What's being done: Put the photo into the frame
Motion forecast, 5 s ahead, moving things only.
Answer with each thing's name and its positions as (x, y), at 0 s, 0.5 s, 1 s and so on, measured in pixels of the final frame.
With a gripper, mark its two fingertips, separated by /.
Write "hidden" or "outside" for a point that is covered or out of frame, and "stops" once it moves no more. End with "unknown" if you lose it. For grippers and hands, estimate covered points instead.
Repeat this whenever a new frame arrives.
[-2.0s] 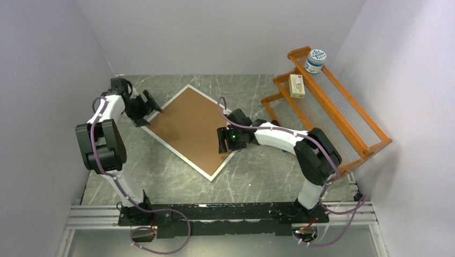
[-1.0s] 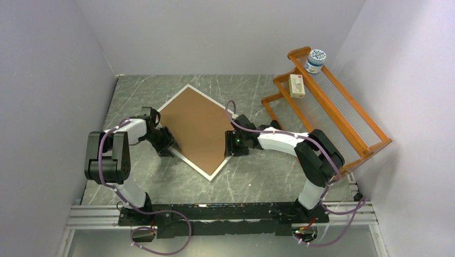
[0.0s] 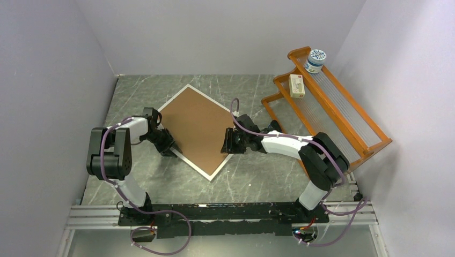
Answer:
white picture frame with brown backing: (199, 131) (199, 131) (199, 131) (195, 128) (195, 126) (198, 127) (200, 128) (201, 129) (206, 134) (213, 138) (213, 138)
robot's left gripper: (176, 156)/(181, 152) (177, 157)/(181, 152) (177, 157)/(183, 151) (180, 158)/(189, 151) (181, 160)/(191, 153) (176, 159)/(190, 151) (152, 144)/(165, 132) (159, 143)/(169, 129) (167, 136)/(173, 127) (167, 140)/(175, 131) (177, 153)/(181, 147)
robot's right gripper: (222, 151)/(228, 152) (223, 151)/(229, 152) (225, 150)/(232, 151) (224, 148)/(227, 148) (219, 144)/(226, 144) (230, 129)/(240, 129) (226, 103)/(242, 102) (223, 111)/(237, 110) (234, 129)/(247, 129) (234, 122)/(251, 121) (194, 143)/(206, 138)

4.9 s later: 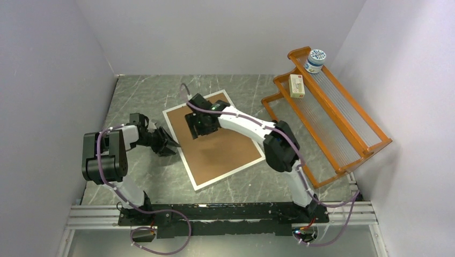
robot's right gripper: (195, 137)/(207, 133) (188, 159)/(201, 150) (190, 162)/(203, 153) (192, 157)/(195, 156) (184, 155)/(185, 154) (184, 162)/(185, 162) (186, 159)/(187, 159) (185, 158)/(185, 158) (185, 161)/(185, 161) (186, 160)/(186, 160) (188, 160)/(189, 160)

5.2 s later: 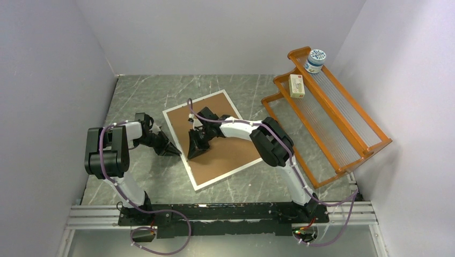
robot's left gripper: (180, 154)/(180, 154) (170, 144)/(174, 139) (172, 142)/(174, 139) (173, 141)/(174, 140) (174, 142)/(175, 141) (174, 142)/(175, 141) (163, 126)/(166, 122) (162, 122)/(167, 116) (165, 120)/(166, 119) stops
robot's right gripper: (190, 158)/(191, 158) (191, 141)/(193, 141) (177, 142)/(179, 143) (177, 141)/(178, 141) (178, 141)/(179, 141) (182, 142)/(183, 142) (186, 121)/(188, 121) (174, 120)/(176, 120) (169, 121)/(171, 121) stops

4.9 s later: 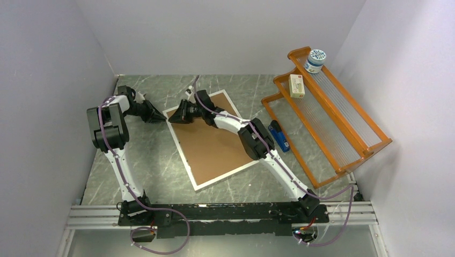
robot's left gripper: (166, 120)/(166, 119) (166, 120)/(166, 119) (166, 120)/(166, 119) (166, 120)/(166, 119) (165, 122)/(170, 113) (175, 145)/(184, 137) (182, 154)/(185, 151) stops
robot's right gripper: (169, 121)/(170, 121) (171, 124)/(171, 124) (172, 124)/(173, 124) (179, 121)/(180, 121) (211, 101)/(217, 101) (213, 160)/(215, 159) (207, 178)/(208, 177) (213, 181)/(213, 181) (215, 178)/(216, 178) stops

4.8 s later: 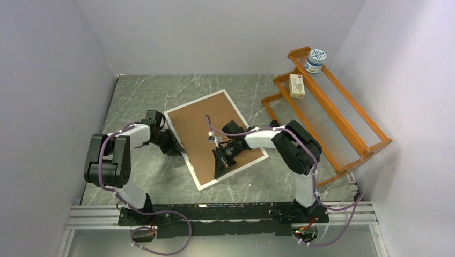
white picture frame with brown backing: (214, 138) (214, 138) (214, 138) (210, 139) (205, 139) (199, 139) (193, 136) stops
robot's left gripper: (182, 154)/(184, 152) (182, 154)/(184, 152) (177, 153)/(185, 146) (171, 146)/(183, 137) (172, 137)/(184, 128) (173, 114)/(184, 107) (168, 110)/(178, 101) (139, 130)/(152, 118) (155, 156)/(161, 148) (156, 160)/(161, 155) (157, 160)/(160, 156)
robot's right gripper: (216, 177)/(216, 177) (217, 166)/(217, 166) (224, 135)/(231, 134) (239, 120)/(256, 121) (233, 135)/(248, 135) (216, 154)/(230, 153) (209, 152)/(223, 150) (179, 152)/(187, 150) (173, 166)/(173, 166) (171, 170)/(171, 170) (172, 171)/(173, 171)

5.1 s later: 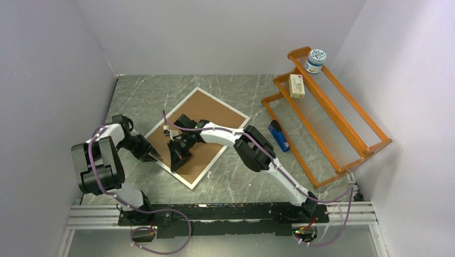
white picture frame with brown backing: (193, 136) (193, 136) (193, 136) (193, 136) (193, 136) (197, 133) (200, 130) (199, 136) (198, 141) stops
robot's left gripper: (156, 160)/(160, 156) (157, 160)/(159, 157) (157, 160)/(159, 157) (147, 159)/(158, 145) (153, 162)/(161, 148) (157, 152)/(164, 139) (154, 119)/(159, 109) (168, 102)/(173, 96) (164, 110)/(171, 101) (140, 130)/(145, 125) (145, 140)/(147, 137)
robot's right gripper: (173, 170)/(173, 170) (174, 169)/(174, 169) (179, 161)/(179, 161) (209, 108)/(221, 107) (220, 99)/(236, 97) (226, 111)/(240, 110) (229, 135)/(243, 135) (207, 171)/(220, 169) (212, 156)/(228, 153) (169, 140)/(174, 140) (154, 143)/(156, 143)

